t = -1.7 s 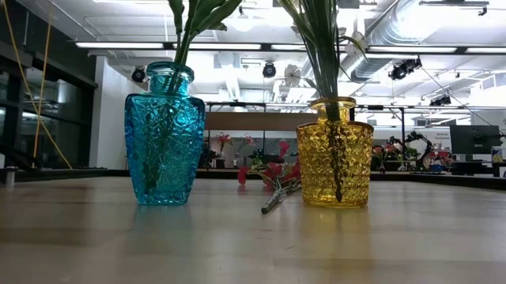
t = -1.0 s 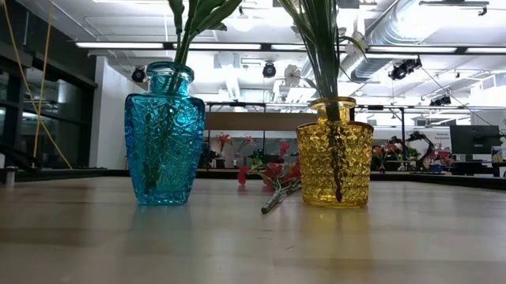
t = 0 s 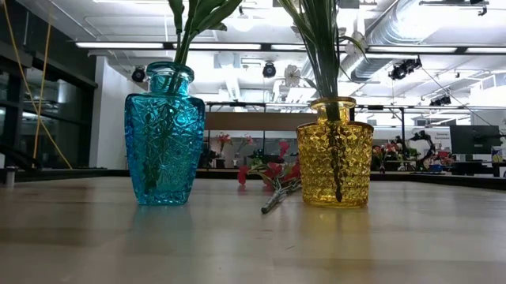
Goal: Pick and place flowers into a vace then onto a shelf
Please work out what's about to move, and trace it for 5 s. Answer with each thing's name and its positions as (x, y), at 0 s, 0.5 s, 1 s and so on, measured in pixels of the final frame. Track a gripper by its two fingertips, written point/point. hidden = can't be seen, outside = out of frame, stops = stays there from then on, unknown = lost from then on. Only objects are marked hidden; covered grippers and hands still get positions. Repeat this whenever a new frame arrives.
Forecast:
robot's right gripper: outside outside outside outside outside (345, 30)/(344, 30) (352, 72)/(351, 72) (356, 91)/(355, 92) (351, 109)/(350, 109) (350, 119)/(349, 119) (340, 128)/(339, 128)

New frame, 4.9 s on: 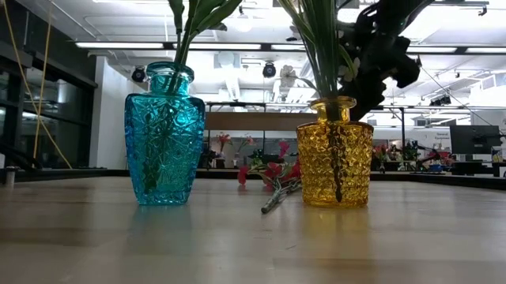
robot's right gripper: (342, 127)/(341, 127) (334, 135)/(333, 136) (330, 132)/(323, 136) (333, 150)/(327, 152) (328, 148)/(321, 151) (331, 159)/(325, 162) (315, 155)/(309, 157) (305, 161)/(298, 162) (307, 163)/(299, 163) (310, 168)/(298, 165) (310, 169)/(294, 165)

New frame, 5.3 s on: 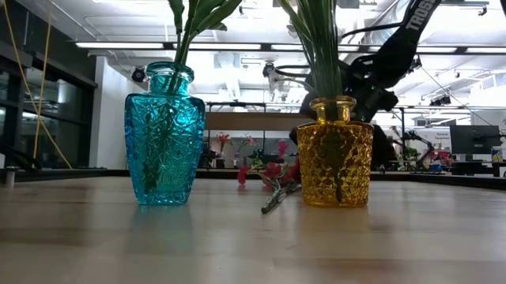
pink flower stem: (277, 177) (277, 178) (279, 178) (281, 179) (283, 180) (287, 180) (314, 181) (342, 182) (368, 180) (389, 171) (410, 162)
blue glass vase with leafy stems: (164, 134) (164, 134) (164, 134) (164, 134) (164, 134) (164, 134) (159, 134) (154, 135) (150, 135) stops
robot's right gripper: (311, 181)/(294, 176) (299, 174)/(285, 170) (304, 190)/(291, 187) (304, 193)/(298, 191) (302, 193)/(300, 192) (307, 195)/(306, 195) (332, 193)/(332, 193) (356, 198)/(356, 198) (384, 191)/(384, 191) (407, 164)/(407, 164) (414, 155)/(414, 155)

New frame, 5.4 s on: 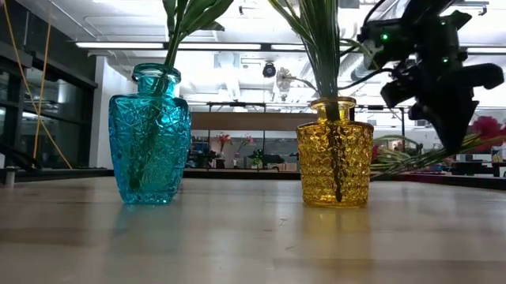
pink flower stem: (427, 155) (438, 127) (450, 99) (446, 70) (433, 40) (419, 10) (386, 6) (379, 4) hidden hidden hidden
robot's right gripper: (453, 151)/(453, 151) (463, 140)/(463, 140) (453, 116)/(453, 116) (439, 69)/(439, 69) (419, 27)/(419, 27) outside outside outside outside outside outside

